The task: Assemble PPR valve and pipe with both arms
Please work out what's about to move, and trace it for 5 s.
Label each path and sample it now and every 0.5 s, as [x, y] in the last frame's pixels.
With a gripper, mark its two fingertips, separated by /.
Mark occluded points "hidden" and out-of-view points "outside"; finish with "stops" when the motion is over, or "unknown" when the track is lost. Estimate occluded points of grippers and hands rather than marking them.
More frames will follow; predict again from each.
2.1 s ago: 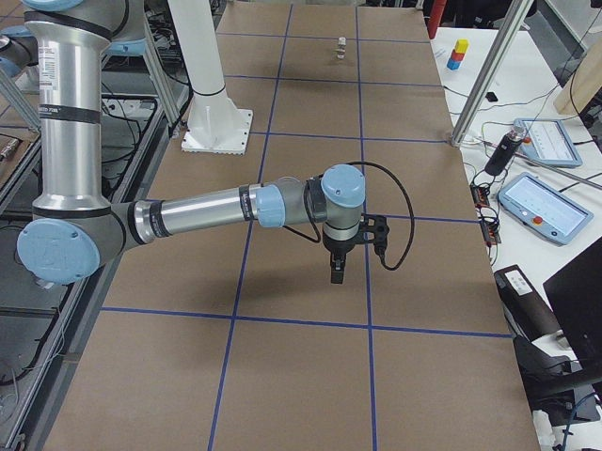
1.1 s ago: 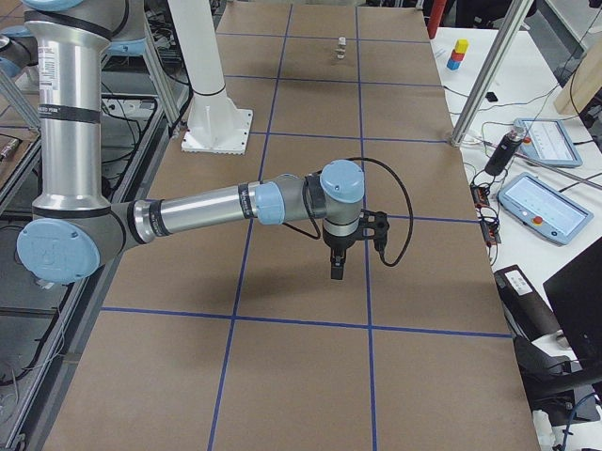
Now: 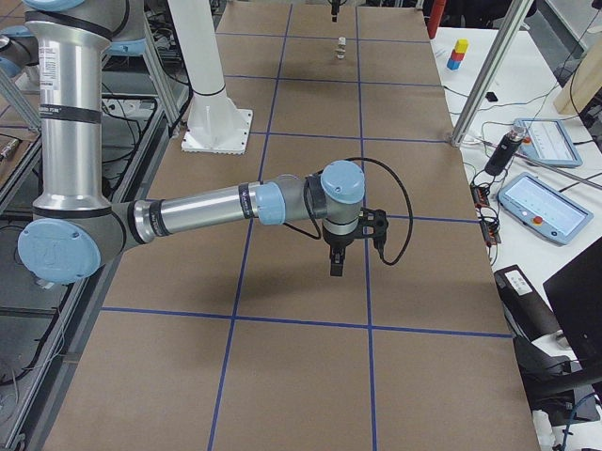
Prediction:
white PPR valve: [341, 48] [341, 48] [341, 48] [341, 48] [341, 48] [341, 48] [342, 48] [343, 49] [346, 55] [347, 76] [346, 102]
robot's left gripper: [335, 14]/[333, 22] [338, 24]/[336, 32] [339, 31]/[336, 39] [341, 34]/[338, 42] [342, 35]/[339, 43] [343, 37]/[340, 44] [342, 39]/[340, 44] [342, 41]/[341, 44] [349, 41]/[348, 44] [341, 69]/[342, 73] [345, 99]/[347, 104]

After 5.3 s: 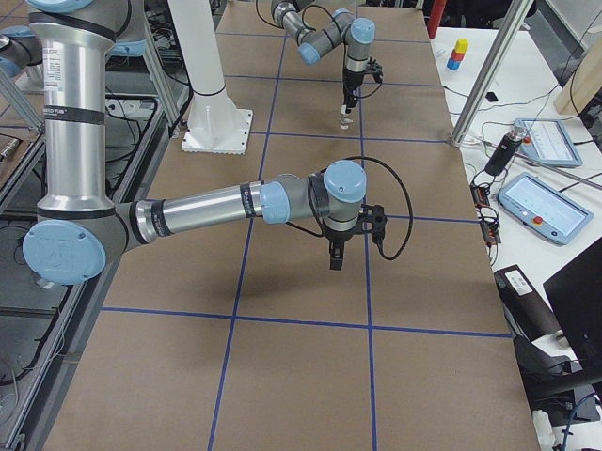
white PPR valve: [345, 117] [344, 121] [343, 124] [342, 128] stops
robot's left gripper: [345, 108]/[346, 113] [341, 113]/[343, 119] [341, 115]/[343, 121] [341, 118]/[343, 123] [340, 119]/[342, 124] [340, 119]/[341, 124] [339, 119]/[341, 124] [339, 118]/[341, 125] [339, 113]/[343, 123] [335, 93]/[337, 101] [327, 65]/[327, 73]
robot's right gripper: [335, 234]/[335, 264] [335, 233]/[335, 263] [335, 233]/[335, 263] [335, 233]/[335, 263] [335, 233]/[335, 263] [335, 233]/[335, 263] [335, 233]/[335, 263] [335, 233]/[335, 263] [334, 232]/[334, 262] [331, 216]/[332, 243] [315, 186]/[310, 209]

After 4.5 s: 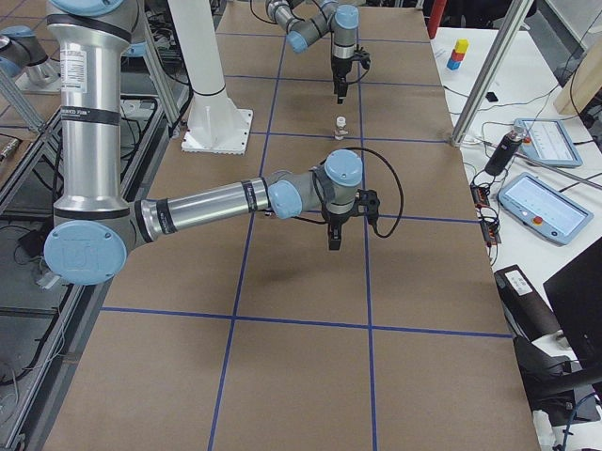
short metal pipe fitting: [268, 209] [268, 209] [268, 209] [268, 209] [268, 209] [268, 209] [268, 209] [268, 208] [267, 208] [268, 206] [285, 182]
robot's left gripper: [335, 95]/[338, 104] [327, 67]/[328, 74] [326, 61]/[327, 69] [326, 61]/[327, 69] [327, 61]/[327, 69] [327, 61]/[328, 68] [327, 60]/[328, 67] [327, 60]/[328, 67] [327, 60]/[328, 68] [328, 60]/[329, 67] [331, 56]/[332, 64]
robot's right gripper: [332, 218]/[332, 246] [317, 188]/[312, 211] [294, 181]/[288, 203] [281, 186]/[272, 205] [275, 188]/[266, 204] [276, 192]/[267, 207] [275, 196]/[266, 209] [274, 198]/[266, 210] [271, 202]/[267, 209] [270, 203]/[267, 208] [277, 194]/[274, 199]

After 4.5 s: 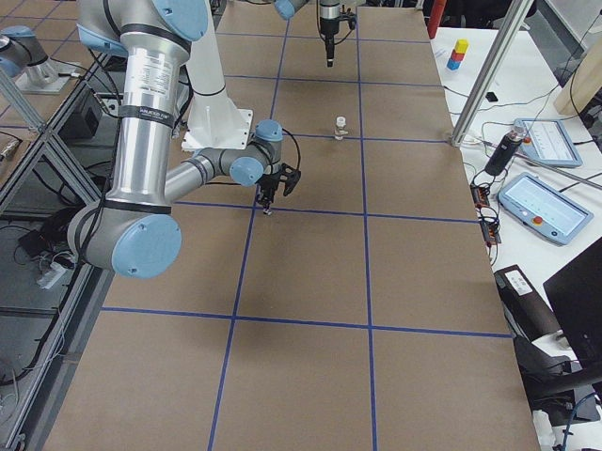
short metal pipe fitting: [267, 208] [284, 184] [301, 160] [318, 136] [326, 127] [333, 119] [340, 111] stops
robot's left gripper: [328, 60]/[329, 67] [331, 57]/[331, 64] [336, 46]/[336, 56] [342, 28]/[339, 38] [341, 20]/[337, 30] stops
robot's right gripper: [270, 203]/[267, 208] [276, 195]/[273, 200] [300, 168]/[296, 173] [320, 133]/[317, 138] [335, 109]/[332, 113] [342, 102]/[339, 106] [344, 105]/[341, 109] stops

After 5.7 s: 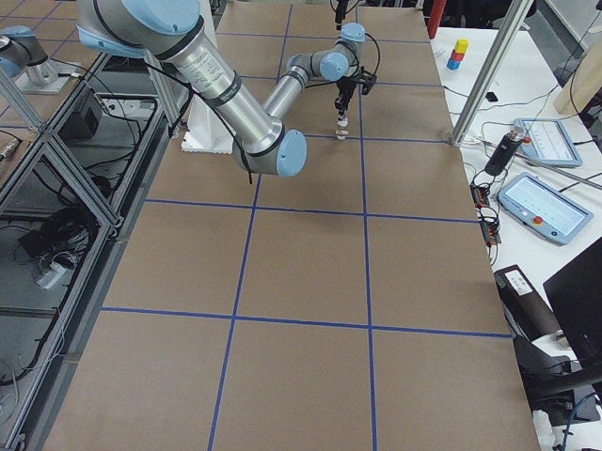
robot's left gripper: [341, 20]/[337, 30] [341, 20]/[337, 30] [341, 20]/[337, 30] [341, 20]/[337, 30] [341, 20]/[337, 30] [341, 19]/[337, 29] [345, 11]/[340, 21] outside/[340, 5] outside stops
robot's right gripper: [344, 111]/[341, 115] [343, 112]/[341, 116] [344, 112]/[341, 116] [346, 113]/[343, 117] [348, 109]/[341, 119] [349, 104]/[339, 118] [343, 122]/[335, 139] [341, 173]/[338, 194] [333, 222]/[334, 248] [323, 252]/[324, 281] [323, 253]/[323, 283]

